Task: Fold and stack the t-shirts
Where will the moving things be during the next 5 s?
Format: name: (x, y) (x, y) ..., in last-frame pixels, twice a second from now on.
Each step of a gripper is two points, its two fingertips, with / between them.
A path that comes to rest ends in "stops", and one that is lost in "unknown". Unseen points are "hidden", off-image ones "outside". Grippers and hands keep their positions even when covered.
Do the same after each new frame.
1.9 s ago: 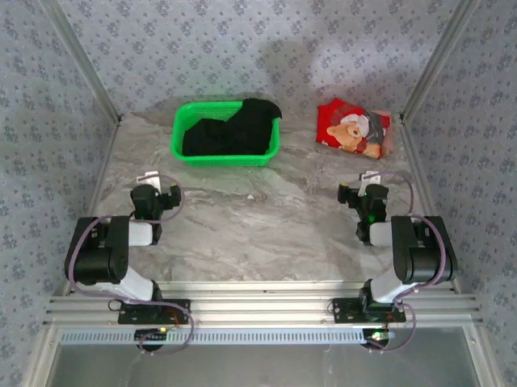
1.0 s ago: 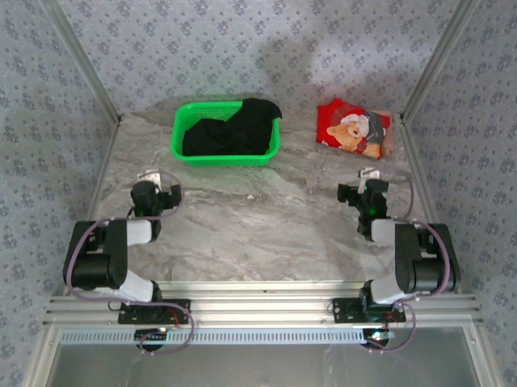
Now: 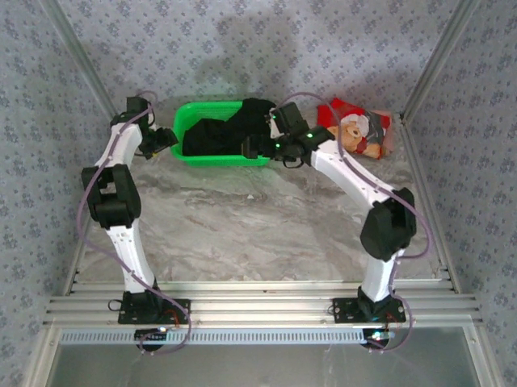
green plastic basket: (225, 133) (226, 139) (227, 144) (231, 146) (227, 148) (192, 145) (158, 143) (136, 150) (124, 153) stops
black t-shirt: (235, 131) (234, 136) (233, 141) (236, 143) (247, 147) (292, 159) (338, 171) (297, 185) (273, 192) stops
robot's left gripper: (147, 153)/(163, 147) (166, 159)/(166, 159) (177, 191)/(177, 191) (157, 184)/(167, 177) (165, 171)/(177, 161) (165, 158)/(165, 157) (120, 180)/(121, 178) (102, 198)/(102, 196) (101, 198)/(102, 195) (100, 199)/(108, 170) (178, 173)/(203, 161)
robot's right gripper: (253, 153)/(281, 151) (232, 149)/(258, 147) (229, 159)/(255, 153) (221, 161)/(244, 155) (227, 157)/(228, 157) (313, 60)/(314, 61) (322, 97)/(323, 98) (284, 134)/(285, 135) (259, 148)/(273, 152) (311, 167)/(338, 172) (318, 223)/(338, 225)

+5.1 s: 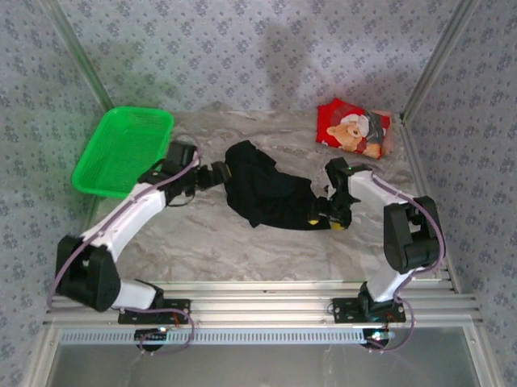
black t-shirt: (271, 191) (271, 191) (251, 177) (235, 160) (240, 126) (247, 133) (257, 157) (266, 177) (266, 177) (266, 177) (258, 173)
robot's left gripper: (190, 180)/(215, 172) (214, 194)/(236, 192) (217, 174)/(217, 174) (169, 128)/(169, 128) (154, 76)/(154, 76) (172, 108)/(172, 108) (193, 147)/(202, 145) (182, 169)/(207, 166) (200, 185)/(218, 192) (205, 186)/(209, 189) (192, 161)/(193, 161)
robot's right gripper: (319, 226)/(339, 228) (331, 228)/(333, 228) (320, 193)/(321, 194) (341, 135)/(341, 135) (351, 86)/(352, 86) (374, 122)/(375, 122) (352, 155)/(353, 155) (338, 156)/(356, 164) (323, 180)/(345, 186) (321, 185)/(343, 190) (277, 207)/(298, 208)

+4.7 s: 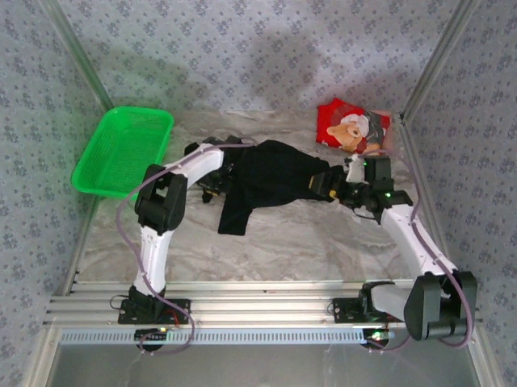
black t-shirt: (266, 177) (253, 169) (241, 165) (229, 162) (223, 156) (239, 141) (255, 125) (251, 145) (247, 165) (247, 170) (247, 176)
robot's left gripper: (203, 186)/(203, 186) (171, 129)/(171, 129) (151, 127)/(151, 127) (135, 127)/(135, 127) (118, 98)/(119, 98) (136, 106)/(137, 106) (180, 27)/(181, 27) (175, 80)/(176, 80) (161, 109)/(186, 102) (158, 159)/(184, 148) (163, 223)/(187, 209)
robot's right gripper: (313, 188)/(335, 194) (254, 213)/(275, 211) (232, 223)/(250, 219) (264, 216)/(265, 216) (328, 186)/(328, 186) (324, 191)/(325, 191) (339, 119)/(339, 119) (267, 168)/(267, 168) (258, 197)/(258, 197) (229, 194)/(233, 196) (245, 207)/(259, 211)

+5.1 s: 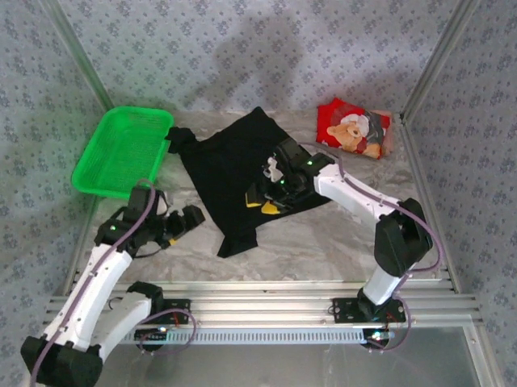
black t-shirt: (247, 177) (247, 177) (248, 175) (252, 172) (247, 179) (247, 181) (247, 181) (247, 181) (247, 180) (246, 178) (262, 187)
robot's left gripper: (169, 231)/(192, 219) (211, 229)/(231, 226) (227, 229)/(238, 230) (241, 202)/(241, 202) (217, 208)/(217, 208) (225, 208)/(225, 208) (225, 210)/(225, 210) (220, 212)/(220, 212) (221, 206)/(221, 206) (212, 207)/(212, 207) (197, 185)/(197, 185)
robot's right gripper: (253, 208)/(268, 210) (279, 228)/(295, 227) (286, 213)/(310, 210) (293, 212)/(317, 211) (293, 212)/(317, 211) (270, 220)/(290, 218) (241, 218)/(256, 224) (236, 233)/(249, 238) (236, 225)/(248, 231) (249, 230)/(250, 230) (283, 254)/(285, 254)

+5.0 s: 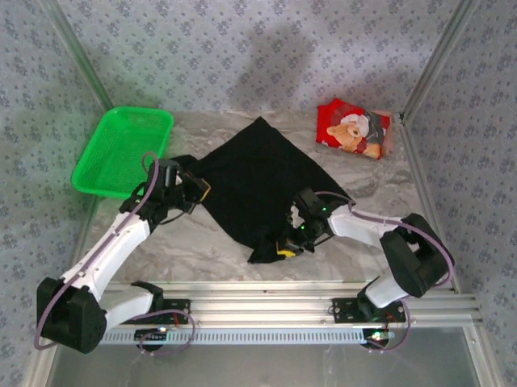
black t-shirt: (262, 187) (262, 190) (261, 186) (261, 182) (259, 170) (254, 155) (254, 170) (269, 186) (283, 198) stops
robot's left gripper: (197, 185)/(197, 185) (229, 201)/(237, 196) (234, 218)/(250, 213) (229, 201)/(229, 201) (213, 176)/(213, 176) (178, 122)/(178, 122) (180, 117)/(180, 117) (240, 147)/(240, 147) (241, 156)/(265, 158) (196, 216)/(215, 209) (206, 211)/(218, 206)
robot's right gripper: (283, 253)/(285, 254) (292, 247)/(304, 250) (307, 219)/(323, 220) (322, 204)/(340, 201) (319, 191)/(319, 191) (350, 120)/(350, 120) (342, 119)/(343, 119) (358, 185)/(359, 185) (376, 208)/(377, 208) (359, 201)/(376, 206) (326, 187)/(347, 190)

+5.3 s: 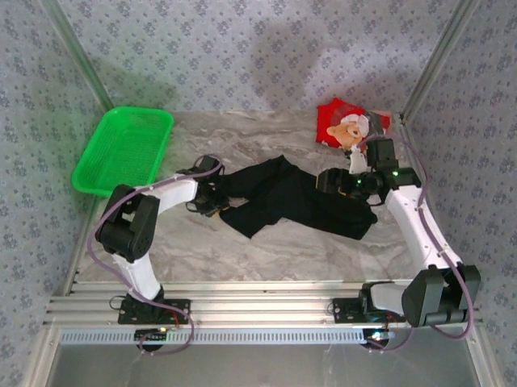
robot's left gripper: (210, 208)/(216, 205) (228, 204)/(228, 204) (213, 201)/(213, 201) (204, 235)/(204, 235) (196, 236)/(205, 228) (206, 223)/(217, 219) (202, 232)/(215, 225) (188, 227)/(204, 213) (164, 224)/(183, 208) (167, 227)/(188, 213) (199, 231)/(221, 219)
robot's right gripper: (323, 189)/(345, 191) (326, 189)/(349, 191) (327, 191)/(350, 192) (326, 193)/(350, 195) (326, 195)/(350, 196) (314, 201)/(336, 201) (306, 207)/(328, 205) (256, 238)/(276, 233) (260, 234)/(269, 231) (259, 207)/(260, 207) (295, 232)/(296, 232)

